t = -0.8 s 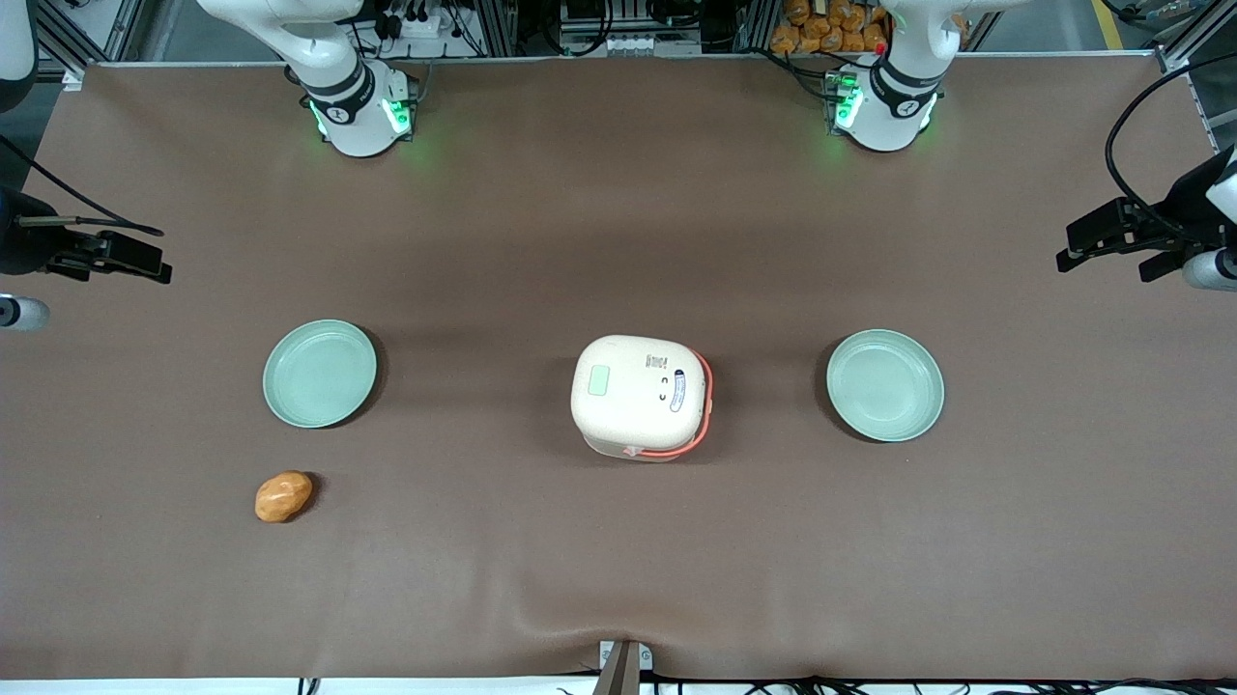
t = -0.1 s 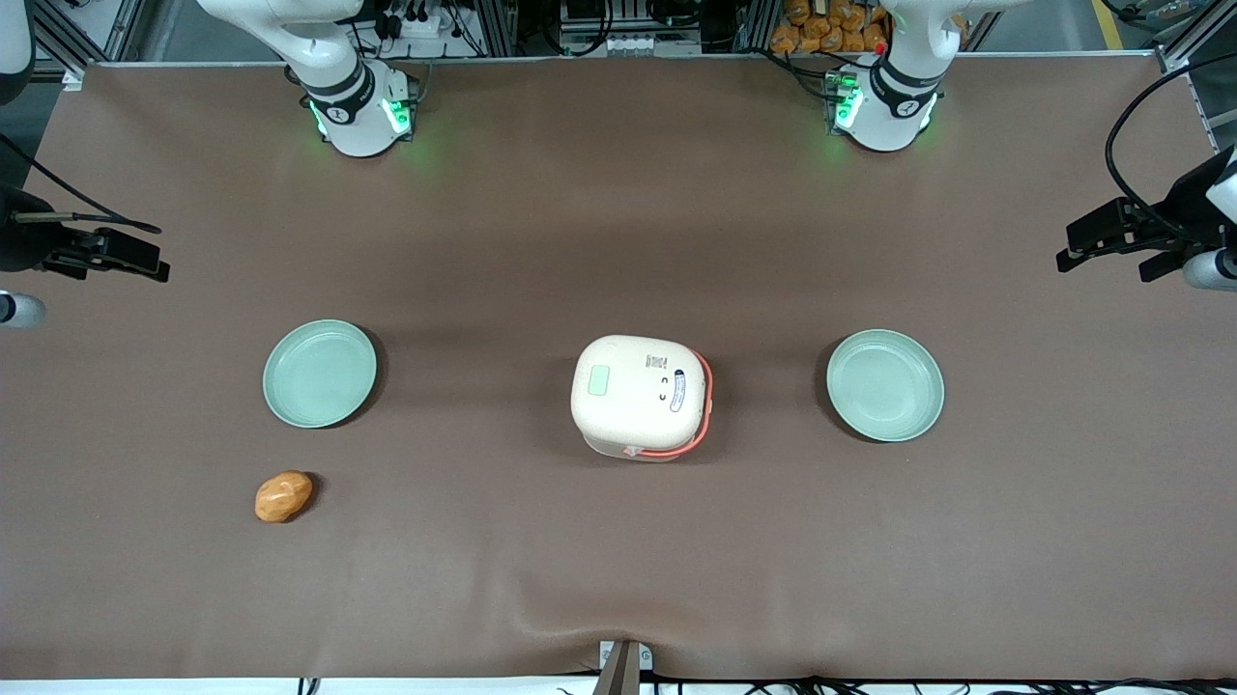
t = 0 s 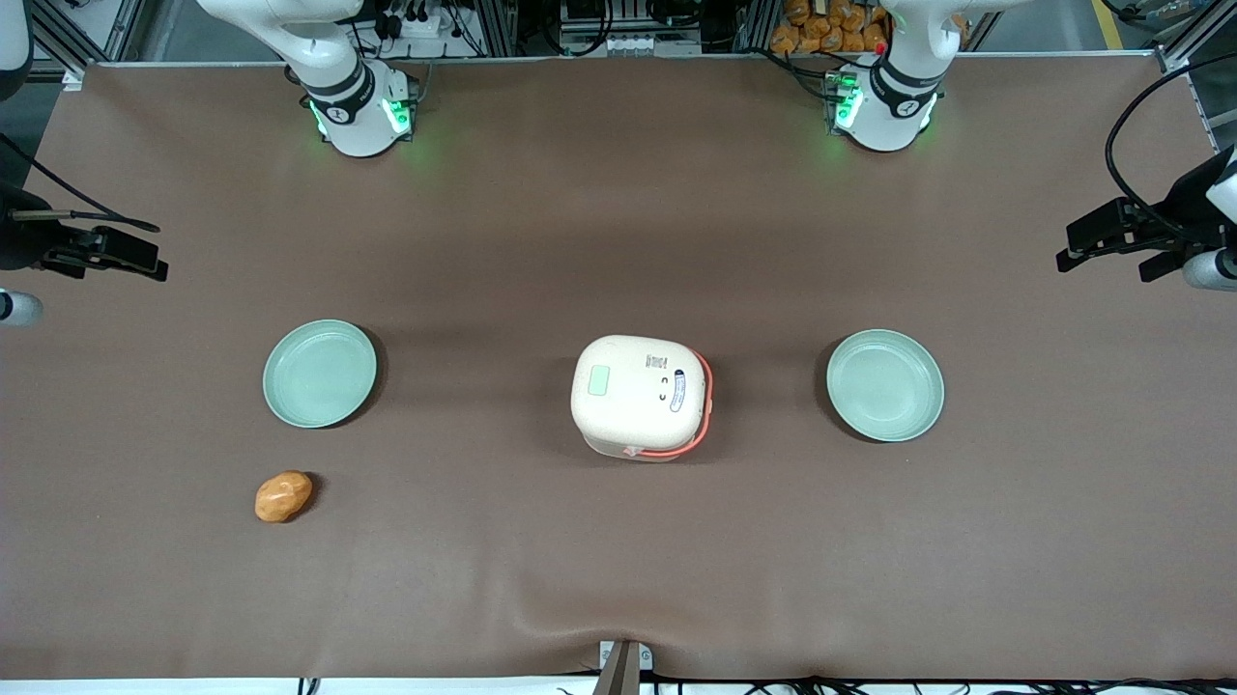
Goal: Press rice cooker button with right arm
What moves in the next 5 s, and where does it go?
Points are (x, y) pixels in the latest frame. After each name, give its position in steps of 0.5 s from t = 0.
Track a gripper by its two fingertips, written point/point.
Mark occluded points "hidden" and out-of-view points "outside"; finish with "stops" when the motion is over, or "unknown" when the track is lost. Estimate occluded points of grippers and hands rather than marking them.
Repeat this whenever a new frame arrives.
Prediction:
gripper: (88, 271)/(163, 273) (95, 270)/(170, 271) (176, 274)/(253, 263) (376, 290)/(419, 286) (520, 325)/(521, 325) (569, 347)/(569, 347) (592, 367)/(593, 367) (604, 373)/(605, 373) stops

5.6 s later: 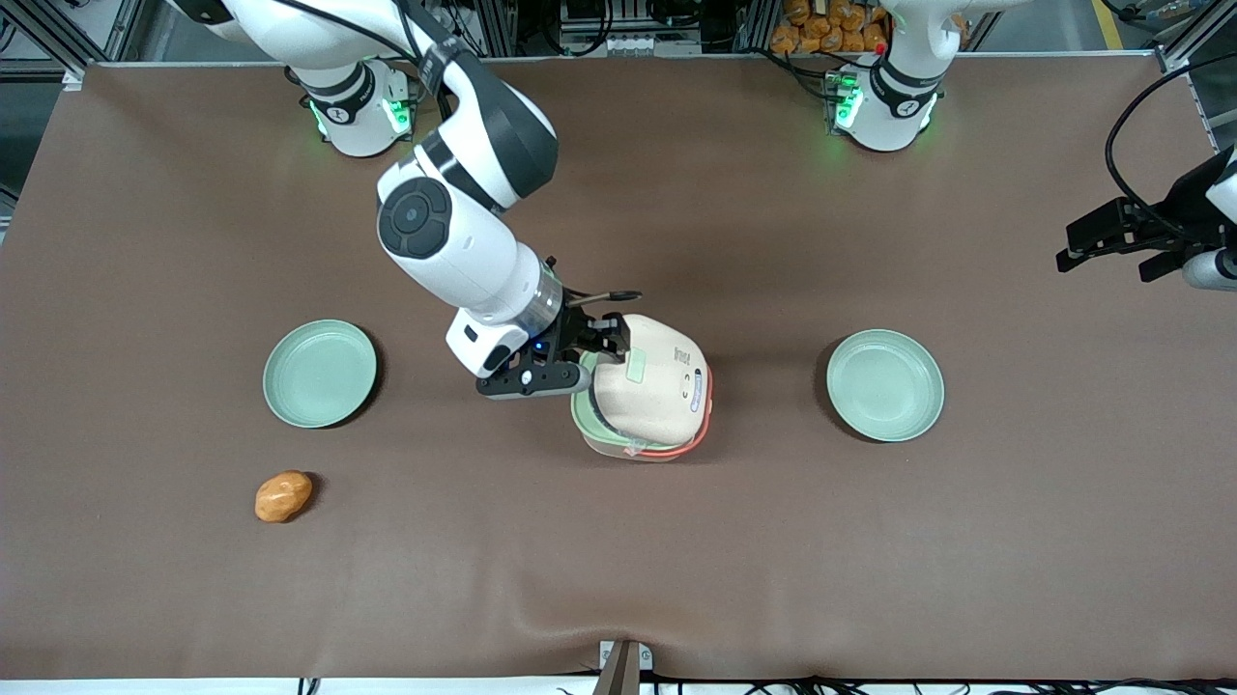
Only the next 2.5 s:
gripper: (580, 362)/(623, 357) (539, 355)/(602, 348) (426, 309)/(493, 304) (223, 272)/(294, 276) (121, 257)/(199, 263) (72, 256)/(151, 262)

